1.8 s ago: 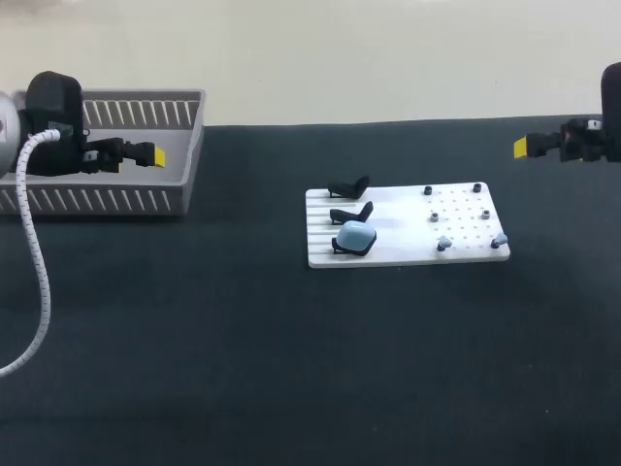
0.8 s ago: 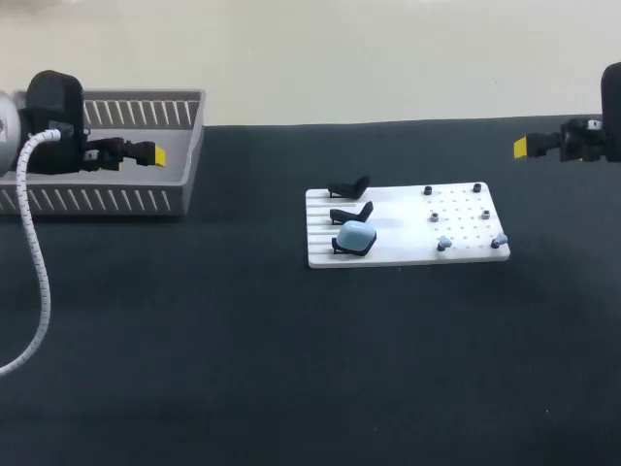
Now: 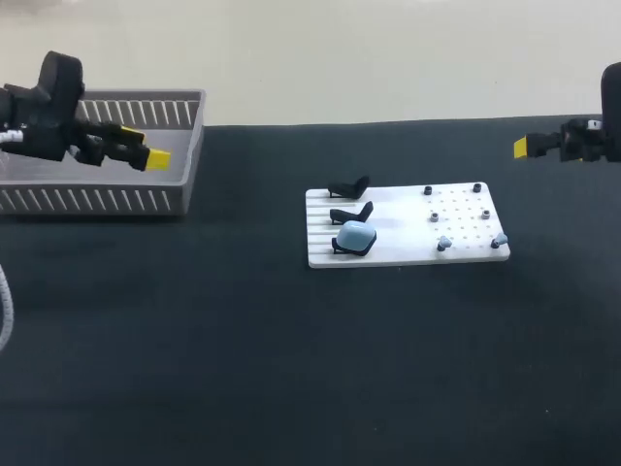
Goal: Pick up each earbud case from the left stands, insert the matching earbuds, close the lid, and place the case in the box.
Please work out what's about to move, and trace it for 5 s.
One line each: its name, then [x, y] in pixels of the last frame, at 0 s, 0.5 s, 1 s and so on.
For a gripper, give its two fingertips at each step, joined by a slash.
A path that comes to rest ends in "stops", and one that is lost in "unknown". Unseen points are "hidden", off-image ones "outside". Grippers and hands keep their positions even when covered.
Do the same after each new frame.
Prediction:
robot's left gripper: [141, 144]/[166, 164] [171, 151]/[178, 184] [213, 168]/[212, 199] [222, 175]/[220, 205] [245, 187]/[237, 223] [284, 192]/[274, 230] [317, 200]/[305, 239] [326, 218]/[316, 260] [325, 217]/[318, 258] [335, 221]/[328, 256] [346, 222]/[340, 253]

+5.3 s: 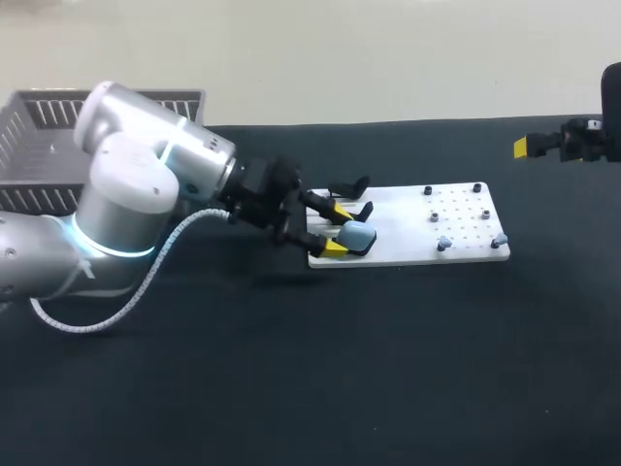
light blue earbud case: [356, 236] [356, 236] [355, 232] [354, 228] [352, 206] [344, 209] stops
robot's left gripper: [350, 225]/[345, 255] [357, 231]/[353, 254] [358, 236]/[356, 250] [357, 228]/[355, 242] [356, 203]/[354, 219] [349, 208]/[348, 223] stops
robot's right gripper: [518, 153]/[561, 157] [518, 153]/[561, 157] [518, 153]/[561, 157] [518, 153]/[561, 157] [518, 153]/[561, 157] [518, 153]/[561, 157] [518, 153]/[561, 157] [518, 153]/[561, 157] [517, 158]/[558, 153] [492, 205]/[532, 188] [451, 238]/[490, 217]

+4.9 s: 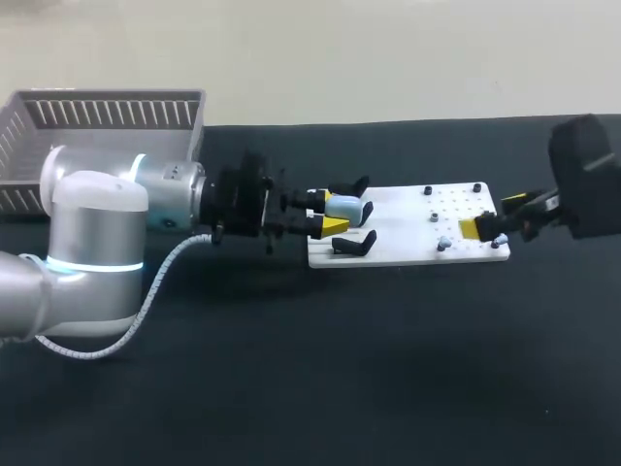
robot's right gripper: [463, 230]/[502, 211] [400, 256]/[442, 233] [365, 249]/[410, 227] [358, 249]/[405, 226] [349, 246]/[399, 229] [336, 232]/[389, 220] [337, 218]/[389, 210] [347, 218]/[398, 212] [347, 207]/[397, 202] [375, 199]/[426, 186] [430, 226]/[487, 207]

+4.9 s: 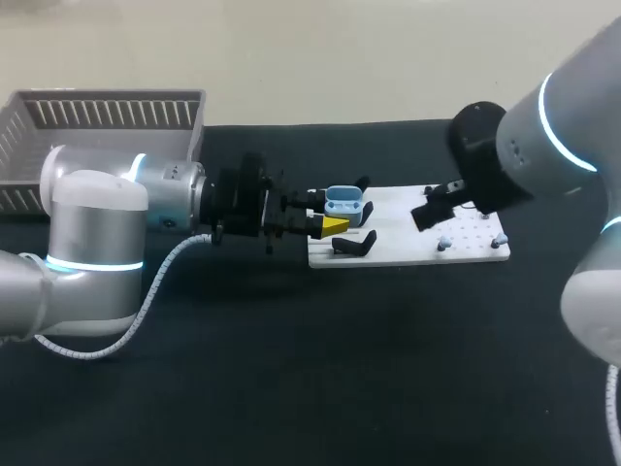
robot's right gripper: [421, 225]/[476, 206] [448, 227]/[505, 207] [447, 228]/[505, 208] [454, 226]/[512, 206] [476, 236]/[537, 217] [472, 251]/[529, 230] [477, 249]/[525, 233] [489, 249]/[516, 240] [491, 248]/[513, 240] [493, 248]/[508, 243] [496, 245]/[505, 241]

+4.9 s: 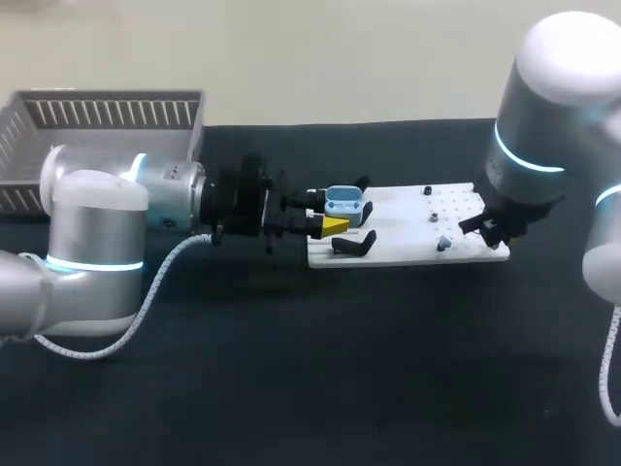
light blue earbud: hidden hidden [497, 239] [496, 239] [496, 238] [497, 234] [504, 220] [493, 212] [483, 208] [453, 206] [425, 207]
robot's right gripper: [496, 244]/[504, 241] [488, 248]/[511, 240] [485, 245]/[508, 236] [485, 246]/[505, 239] [488, 245]/[503, 239] [490, 241]/[501, 237] [496, 227]/[508, 224] [481, 214]/[494, 211] [482, 213]/[495, 211] [449, 207]/[463, 208] [408, 207]/[422, 210]

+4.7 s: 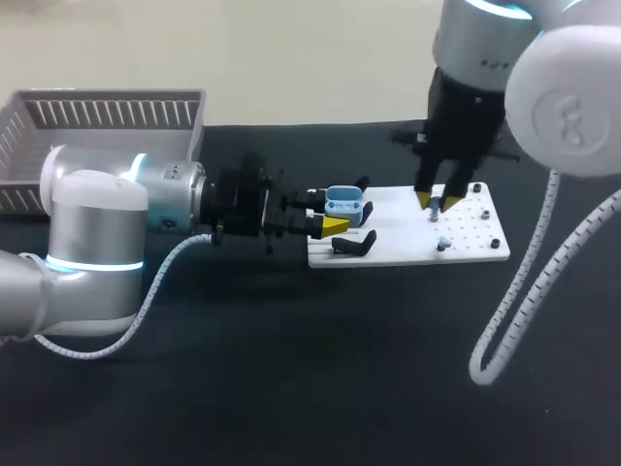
light blue earbud case: [343, 207] [343, 207] [343, 207] [343, 207] [350, 207] [354, 207] stops
light blue earbud: [435, 205] [419, 208] [404, 211] [374, 200] [355, 192] [352, 192] [352, 195] [355, 197] [359, 197] stops
robot's left gripper: [348, 210]/[347, 226] [348, 210]/[347, 226] [348, 210]/[347, 226] [348, 210]/[347, 226] [353, 209]/[352, 225] [362, 211]/[361, 227] stops
robot's right gripper: [426, 207]/[439, 209] [409, 208]/[422, 211] [403, 210]/[416, 214] [370, 201]/[383, 206] [348, 189]/[360, 194] [350, 188]/[362, 193] [351, 191]/[362, 197] [355, 193]/[365, 199] [358, 195]/[368, 201] [362, 195]/[372, 201] [366, 197]/[376, 203]

